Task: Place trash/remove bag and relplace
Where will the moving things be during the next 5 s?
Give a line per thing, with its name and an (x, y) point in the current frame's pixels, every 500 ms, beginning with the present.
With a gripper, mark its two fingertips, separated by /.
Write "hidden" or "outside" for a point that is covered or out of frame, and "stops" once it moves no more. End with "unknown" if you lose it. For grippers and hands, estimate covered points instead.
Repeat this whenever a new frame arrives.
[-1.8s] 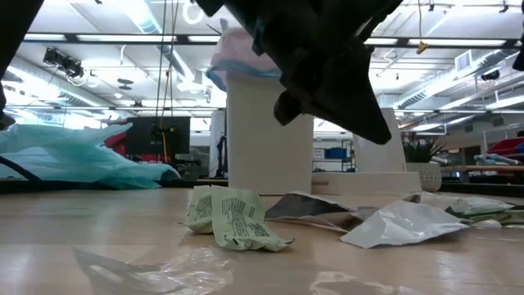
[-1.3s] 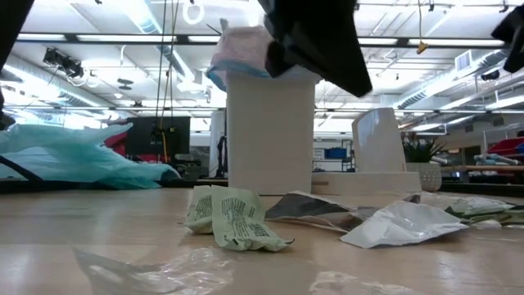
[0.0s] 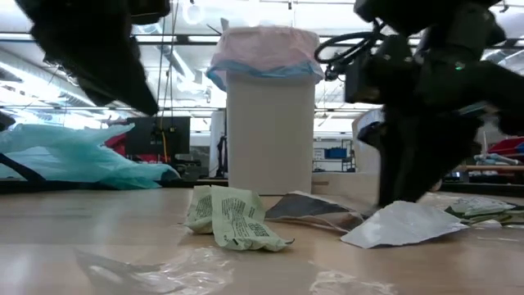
dark foil wrapper: (314, 211) (306, 215) (300, 217) (300, 217) (300, 217) (297, 217) stops
clear plastic wrapper: (395, 204) (376, 209) (360, 212) (360, 212) (360, 212) (350, 210) (326, 152) (297, 57) (276, 20) hidden hidden
robot's left gripper: (155, 108)/(155, 108) (116, 121)/(116, 121) (111, 106)/(110, 106) (106, 100)/(106, 99) (110, 89)/(109, 87) (128, 82)/(127, 80) (146, 85)/(144, 84) (176, 8)/(174, 5) (205, 64)/(204, 62) (210, 87)/(210, 85) (210, 90)/(210, 87)
robot's right gripper: (395, 208)/(382, 206) (373, 238)/(373, 238) (372, 157)/(372, 157) (366, 144)/(358, 145) (373, 157)/(333, 161) (379, 256)/(345, 240) (344, 191)/(344, 191) (279, 21)/(279, 21) (261, 5)/(261, 5) (264, 16)/(268, 22) (267, 14)/(275, 25)

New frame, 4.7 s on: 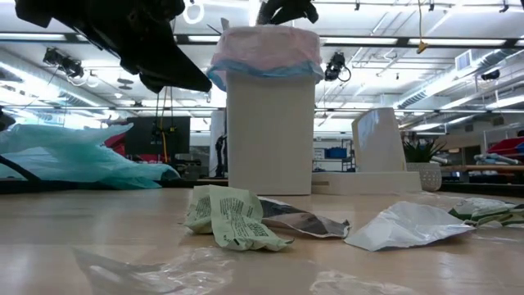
pale green printed wrapper: (244, 221) (244, 221) (244, 221) (244, 221) (244, 221) (244, 221) (242, 224) (269, 219) (350, 44) hidden hidden
robot's left gripper: (211, 88)/(210, 85) (204, 99)/(204, 96) (199, 96)/(194, 93) (225, 75)/(214, 62) (211, 80)/(178, 66) (253, 159)/(211, 166) (233, 263)/(187, 293) (254, 233)/(254, 234) (326, 29)/(326, 29) outside (272, 24)/(272, 23)
robot's right gripper: (264, 14)/(270, 23) (291, 15)/(298, 27) outside outside outside outside outside outside outside outside outside

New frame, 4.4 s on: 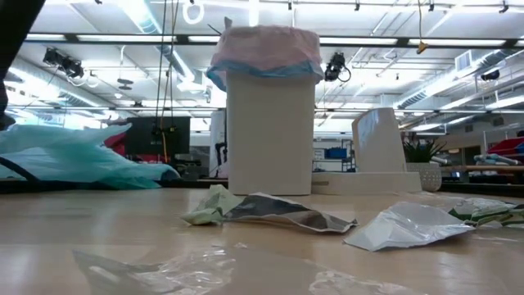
small pale green wrapper: (213, 206) (213, 206) (213, 206) (213, 206) (213, 206) (213, 206) (213, 206) (213, 206) (230, 195) (273, 166) hidden
dark foil wrapper: (288, 213) (288, 213) (288, 213) (288, 213) (288, 213) (288, 213) (288, 213) (288, 213) (294, 214) (309, 216) (309, 216)
robot's left gripper: outside (274, 14)/(274, 14) (268, 27)/(268, 23) outside outside (195, 122)/(192, 114) (219, 123)/(201, 110) (218, 170)/(177, 176) (237, 210)/(201, 222) (273, 161)/(273, 160) outside

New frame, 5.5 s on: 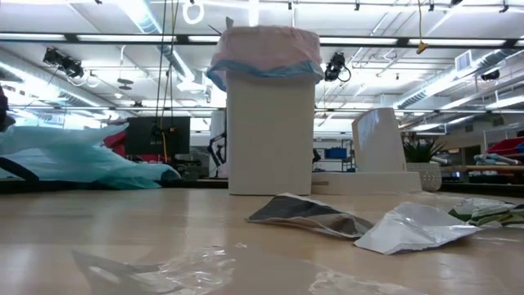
dark foil wrapper: (309, 216) (309, 216) (309, 216) (309, 216) (309, 216) (309, 216) (307, 215) (313, 215) (314, 217) (314, 221) (339, 144)
white wrapper: (413, 229) (413, 229) (413, 229) (413, 229) (413, 229) (413, 229) (416, 227) (420, 228) (436, 233) (476, 243) (491, 247)
robot's left gripper: outside (262, 26)/(266, 23) (278, 7)/(275, 1) (276, 27)/(270, 18) (281, 132)/(271, 130) (295, 163)/(284, 163) (291, 183)/(278, 179) (286, 202)/(273, 201) (290, 201)/(281, 199) (267, 200)/(262, 196) (289, 135)/(288, 135)

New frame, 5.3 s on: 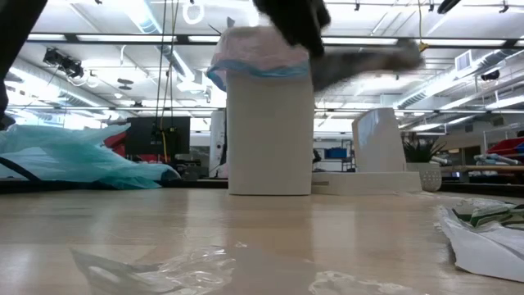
dark foil wrapper: (363, 66) (301, 11) hidden hidden hidden hidden hidden hidden hidden hidden hidden
white wrapper: (491, 247) (491, 247) (491, 247) (491, 247) (491, 247) (491, 247) (491, 247) (491, 247) (491, 247) (495, 240) (502, 228)
dark green and white wrapper: (488, 212) (488, 212) (488, 212) (488, 212) (488, 212) (488, 212) (488, 212) (488, 212) (488, 212) (490, 207) (493, 198)
robot's left gripper: (316, 54)/(316, 54) (279, 6)/(279, 6) (259, 28)/(259, 27) outside outside outside outside (238, 138)/(238, 138) (173, 95)/(173, 95) (167, 100)/(167, 100) (180, 81)/(180, 81)
robot's right gripper: outside outside outside outside outside outside outside outside (498, 113)/(441, 140) outside/(441, 171) outside/(468, 239)

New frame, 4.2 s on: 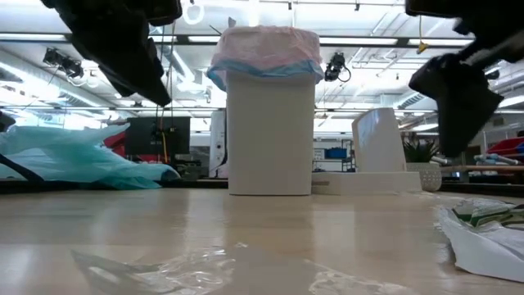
white wrapper: (491, 247) (498, 235) (504, 224) (505, 192) (486, 80) hidden (284, 13) hidden hidden hidden hidden
dark green and white wrapper: (488, 212) (491, 203) (494, 194) (491, 166) (460, 59) hidden (282, 8) hidden hidden hidden hidden
robot's left gripper: (167, 100)/(167, 100) (169, 97)/(169, 97) (187, 72)/(187, 72) (195, 59)/(195, 59) (197, 61)/(196, 61) (201, 74)/(201, 74) (197, 85)/(197, 85) (193, 90)/(193, 90) (193, 90)/(193, 90) (198, 83)/(198, 83) (202, 75)/(202, 74)
robot's right gripper: outside/(446, 156) outside/(440, 180) outside/(472, 277) outside (474, 99)/(473, 100) outside (266, 4)/(268, 6) (270, 15)/(281, 23) (345, 10)/(351, 24) (491, 4)/(477, 26) outside

